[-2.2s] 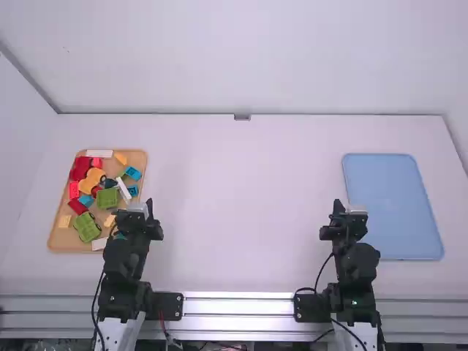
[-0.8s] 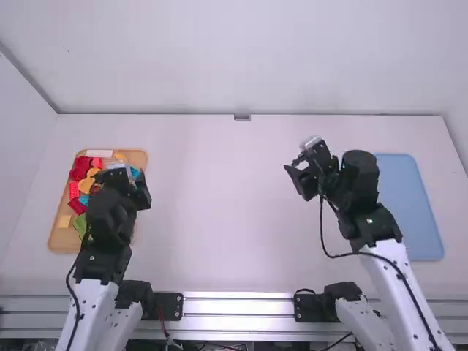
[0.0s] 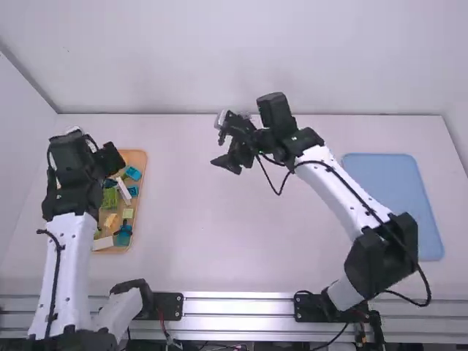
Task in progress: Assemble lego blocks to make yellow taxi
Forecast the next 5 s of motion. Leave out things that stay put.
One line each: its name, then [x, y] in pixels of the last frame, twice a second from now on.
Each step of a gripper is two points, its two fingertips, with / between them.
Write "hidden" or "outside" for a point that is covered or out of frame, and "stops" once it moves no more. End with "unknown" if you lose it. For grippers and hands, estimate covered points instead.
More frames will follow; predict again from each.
robot's left gripper: [81, 166]/[112, 150] [67, 163]/[101, 146] [75, 173]/[107, 161] [71, 170]/[105, 160] [43, 180]/[76, 166] [52, 173]/[82, 169] [73, 179]/[89, 184] [76, 182]/[92, 188] [77, 180]/[94, 187] [82, 184]/[98, 190] [85, 184]/[97, 188]

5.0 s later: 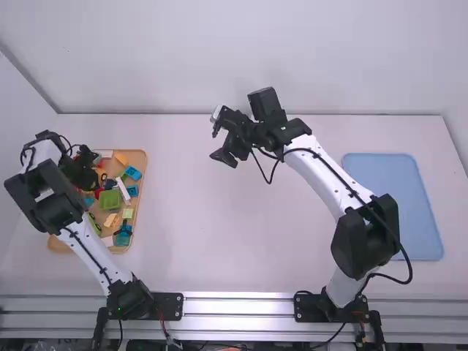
yellow lego car base with wheels: [93, 181] [140, 173] [189, 177] [228, 199] [239, 211] [236, 211] stops
robot's left gripper: [85, 184]/[97, 188] [75, 148]/[92, 155] [183, 168]/[187, 183] [224, 199]/[226, 215] [228, 209]/[229, 224] [221, 194]/[225, 221] [143, 149]/[172, 162] [91, 160]/[127, 151] [62, 182]/[91, 158] [31, 217]/[54, 184] [13, 221]/[39, 196]
robot's right gripper: [212, 155]/[223, 127] [215, 152]/[229, 125] [236, 147]/[254, 117] [258, 167]/[270, 134] [256, 171]/[266, 139] [254, 168]/[263, 135] [229, 161]/[238, 126] [221, 163]/[232, 133] stops

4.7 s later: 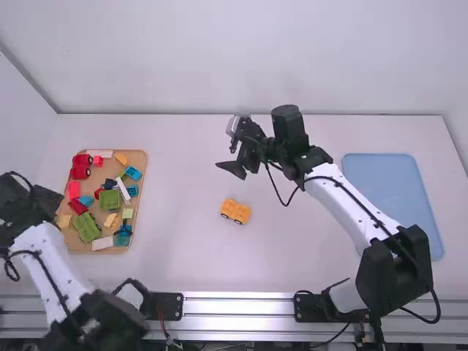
robot's left gripper: [21, 234]/[42, 201] [25, 209]/[50, 196] [42, 212]/[66, 211] [53, 217]/[70, 217] [55, 220]/[72, 221] [58, 220]/[74, 221] [59, 223]/[74, 223] [60, 225]/[72, 225] [61, 224]/[69, 224] [51, 211]/[60, 209] [133, 171]/[141, 173]
robot's right gripper: [217, 163]/[228, 132] [218, 159]/[230, 127] [219, 155]/[231, 123] [219, 154]/[232, 123] [222, 152]/[235, 121] [225, 151]/[239, 120] [226, 150]/[240, 120] [226, 150]/[240, 120] [226, 150]/[240, 120] [226, 150]/[240, 119] [230, 149]/[245, 119]

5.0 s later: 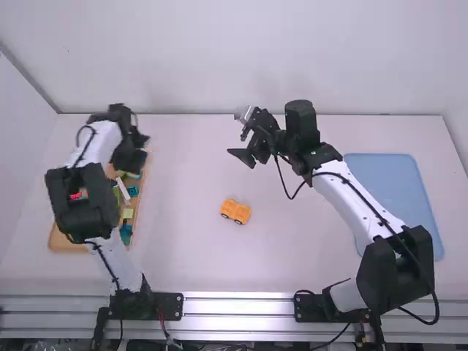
square yellow lego brick: hidden [190, 186] [204, 198] hidden hidden hidden [205, 207] stops
robot's left gripper: [133, 171]/[141, 173] [186, 185]/[194, 187] [198, 200]/[205, 195] [206, 207]/[209, 200] [205, 215]/[208, 195] [196, 213]/[204, 190] [166, 171]/[184, 148] [150, 134]/[181, 139] [180, 161]/[185, 179] [193, 173]/[191, 197] [199, 182]/[199, 208]
robot's right gripper: [230, 149]/[245, 119] [252, 136]/[272, 113] [252, 141]/[270, 117] [260, 140]/[279, 118] [258, 141]/[277, 118] [254, 143]/[272, 120] [256, 142]/[274, 119] [256, 142]/[274, 119] [258, 141]/[277, 120] [256, 167]/[267, 141] [250, 167]/[267, 139]

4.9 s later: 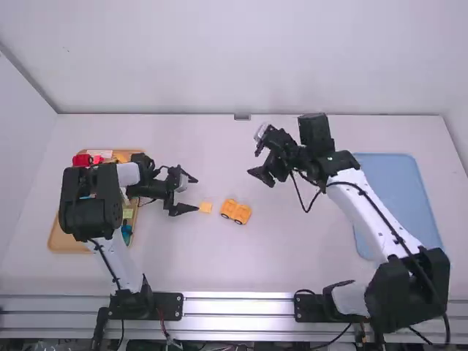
robot's left gripper: [199, 182]/[198, 208] [200, 186]/[201, 212] [203, 190]/[204, 216] [207, 196]/[207, 217] [207, 201]/[208, 213] [207, 200]/[207, 214] [205, 199]/[205, 213] [205, 199]/[205, 212] [204, 203]/[204, 210] [205, 197]/[205, 206] [209, 196]/[209, 205]
robot's right gripper: [249, 170]/[264, 143] [256, 189]/[272, 167] [248, 196]/[261, 173] [248, 194]/[261, 170] [247, 194]/[261, 171] [247, 194]/[261, 171] [247, 194]/[260, 171] [247, 194]/[261, 171] [248, 193]/[262, 170] [242, 212]/[254, 186] [234, 221]/[245, 197]

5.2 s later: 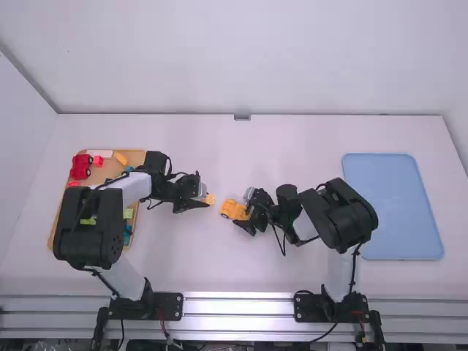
square yellow lego brick: [208, 199] [208, 199] [224, 203] [230, 202] stops
robot's left gripper: [209, 196]/[209, 205] [209, 196]/[209, 205] [226, 199]/[225, 207] [231, 198]/[231, 206] stops
robot's right gripper: [234, 221]/[244, 197] [233, 217]/[239, 203] [241, 216]/[243, 202] [240, 213]/[239, 198] [239, 211]/[240, 196] [238, 213]/[239, 199] stops

